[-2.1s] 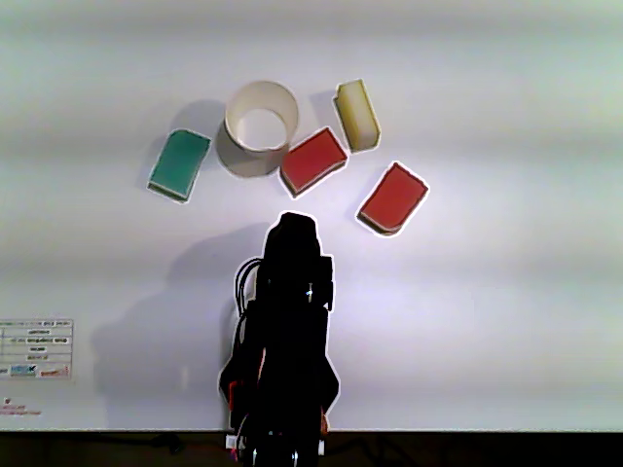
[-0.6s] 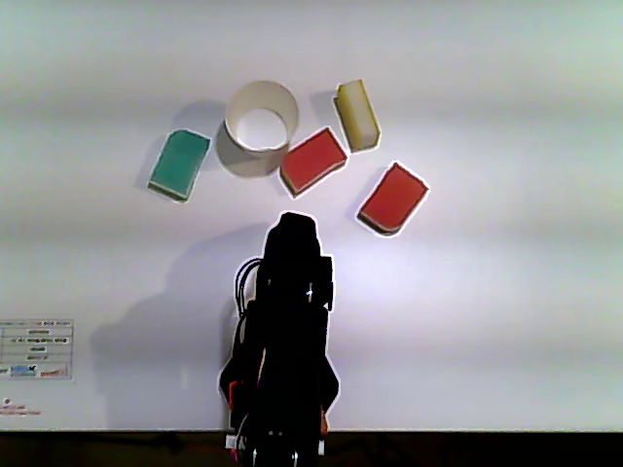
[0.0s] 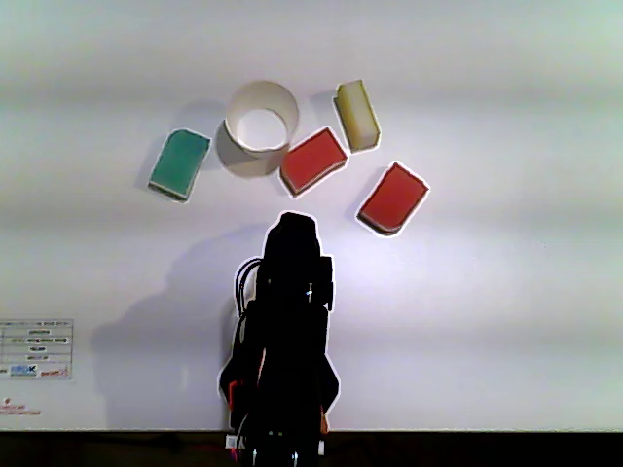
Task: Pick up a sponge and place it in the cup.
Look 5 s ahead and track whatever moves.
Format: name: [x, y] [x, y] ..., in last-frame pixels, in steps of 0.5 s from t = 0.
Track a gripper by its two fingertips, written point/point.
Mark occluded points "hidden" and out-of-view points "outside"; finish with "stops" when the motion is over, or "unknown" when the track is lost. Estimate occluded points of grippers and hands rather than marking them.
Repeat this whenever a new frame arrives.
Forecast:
red sponge: [393, 198] [393, 198] [393, 198] [393, 198] [393, 198] [393, 198] hidden hidden hidden hidden [401, 127]
yellow sponge: [357, 116] [357, 116] [357, 116] [357, 116] [357, 116] [357, 116] [357, 116] [357, 116] [357, 116] [354, 110] [348, 98]
black robot gripper: [288, 241]/[297, 242] [288, 241]/[297, 242] [300, 226]/[310, 228] [312, 211]/[322, 214] [340, 190]/[356, 196] [375, 176]/[402, 191] [380, 183]/[414, 204] [380, 176]/[414, 197] [382, 166]/[414, 184] [384, 152]/[410, 166] [387, 139]/[402, 145]

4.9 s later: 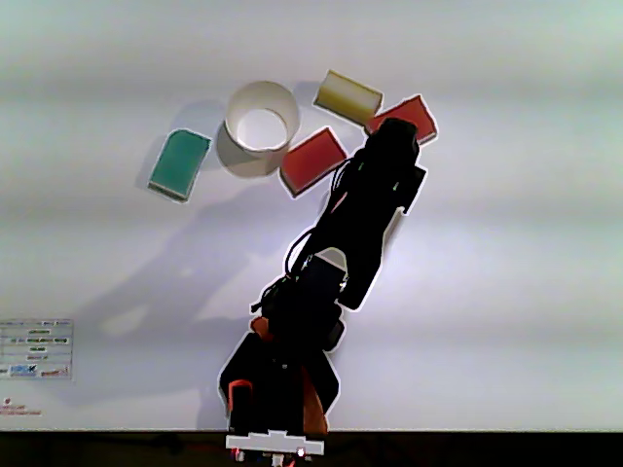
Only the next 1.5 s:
red sponge: [401, 126] [399, 131] [395, 129] [332, 94]
black robot gripper: [386, 138]/[402, 145] [388, 141]/[400, 147] [384, 138]/[396, 143] [325, 108]/[337, 109]

